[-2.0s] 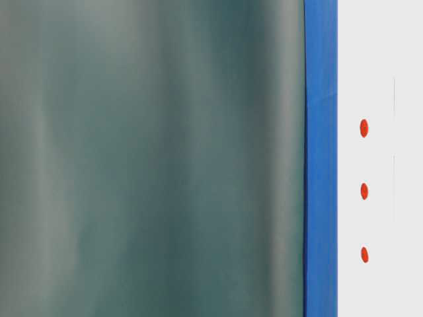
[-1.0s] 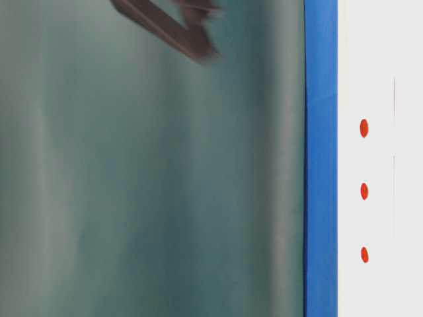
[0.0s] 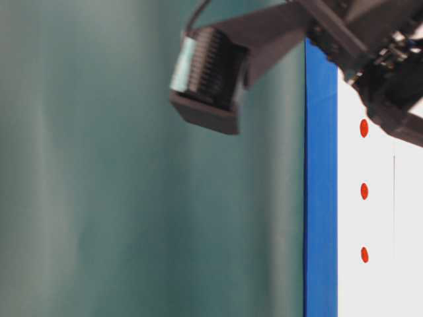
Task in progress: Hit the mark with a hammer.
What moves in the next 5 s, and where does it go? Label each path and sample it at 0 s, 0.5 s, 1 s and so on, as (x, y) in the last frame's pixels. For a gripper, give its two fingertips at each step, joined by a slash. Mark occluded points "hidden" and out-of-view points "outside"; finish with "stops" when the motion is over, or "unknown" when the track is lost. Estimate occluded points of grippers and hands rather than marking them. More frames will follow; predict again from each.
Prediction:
wooden mallet: hidden hidden hidden (356, 223) (252, 199) (223, 192) (187, 200) (169, 201) (163, 200) stops
robot's left gripper: outside outside outside outside outside outside outside outside outside outside (117, 294)/outside
robot's right gripper: outside outside outside (301, 163)/(304, 162) (237, 169)/(240, 167) (232, 165)/(232, 162) (188, 172)/(180, 173) (179, 170)/(168, 172) (174, 169)/(163, 170) stops

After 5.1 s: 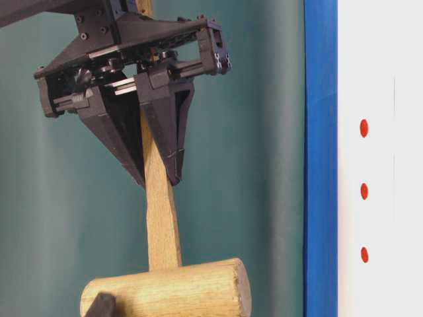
wooden mallet: (161, 201) (160, 201) (159, 202) (173, 206) (204, 208) (195, 205) (180, 201) (185, 202) (197, 200) (210, 188) (216, 168)
robot's left gripper: (119, 283)/(73, 307) (125, 275)/(97, 286) (126, 276)/(101, 286) (126, 276)/(101, 286) (124, 274)/(128, 287) (106, 266)/(108, 280) (94, 269)/(91, 284) (100, 269)/(99, 284) (102, 267)/(100, 291) outside outside
robot's right gripper: (172, 169)/(161, 170) (171, 169)/(160, 170) (171, 169)/(160, 170) (210, 156)/(144, 166) (211, 139)/(165, 152) (220, 149)/(185, 154) (225, 150)/(218, 151) (223, 150)/(220, 150) (225, 150)/(223, 150) (237, 128)/(235, 128) (243, 106)/(241, 107)

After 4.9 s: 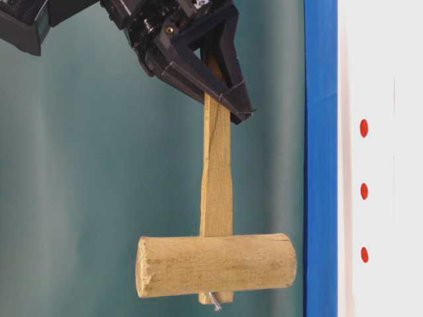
wooden mallet: (217, 168) (213, 168) (219, 167) (224, 166) (216, 130) (278, 127) (243, 94) (268, 63) (300, 60) (229, 79) (230, 115)
robot's right gripper: (243, 106)/(242, 107) (238, 113)/(237, 113) (294, 122)/(292, 121) (319, 122)/(317, 121) (237, 71)/(236, 71) (350, 63)/(347, 63) (257, 46)/(256, 46) outside outside (250, 6)/(250, 7) (256, 57)/(255, 58)

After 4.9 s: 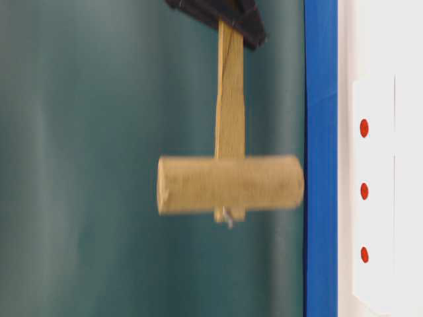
wooden mallet: (230, 102) (230, 162) (229, 185) (229, 185) (232, 184) (233, 184) (249, 191) (274, 201) (258, 199) (234, 195) (228, 195)
robot's left gripper: outside outside outside (173, 259)/(172, 275) (183, 256)/(184, 264) (182, 255)/(184, 264) (181, 256)/(183, 264) (187, 258)/(186, 265) (192, 255)/(164, 251) (187, 261)/(144, 249) (187, 269)/(143, 258)
robot's right gripper: (257, 35)/(256, 36) (256, 128)/(255, 127) (255, 131)/(254, 131) (254, 131)/(253, 131) (255, 131)/(254, 131) (254, 131)/(253, 131) (255, 131)/(254, 130) (245, 141)/(238, 136) (231, 148)/(224, 145) (232, 148)/(224, 145) (257, 149)/(245, 148)

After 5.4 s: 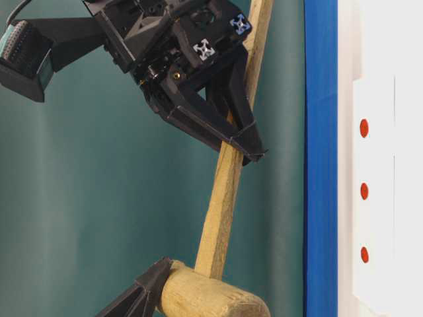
wooden mallet: (223, 195) (227, 198) (232, 197) (239, 170) (250, 161) (286, 182) (359, 213) (411, 274) hidden hidden hidden
robot's left gripper: (187, 270)/(142, 259) (189, 271)/(144, 260) (203, 275)/(130, 257) outside outside outside outside outside outside outside outside
robot's right gripper: (253, 148)/(250, 148) (253, 148)/(250, 148) (254, 147)/(251, 147) (248, 96)/(246, 98) (247, 84)/(245, 85) (290, 96)/(290, 97) (372, 123)/(369, 122) outside/(420, 126) outside outside outside

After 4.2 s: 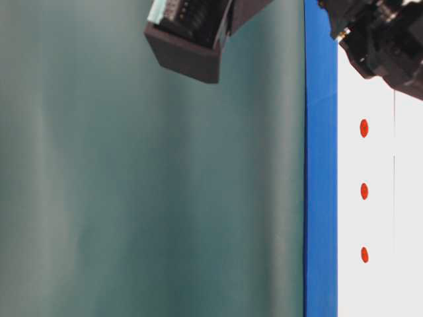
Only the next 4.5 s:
robot's right gripper: outside outside outside outside (364, 92)/(338, 107) (183, 24)/(198, 51) outside outside stops

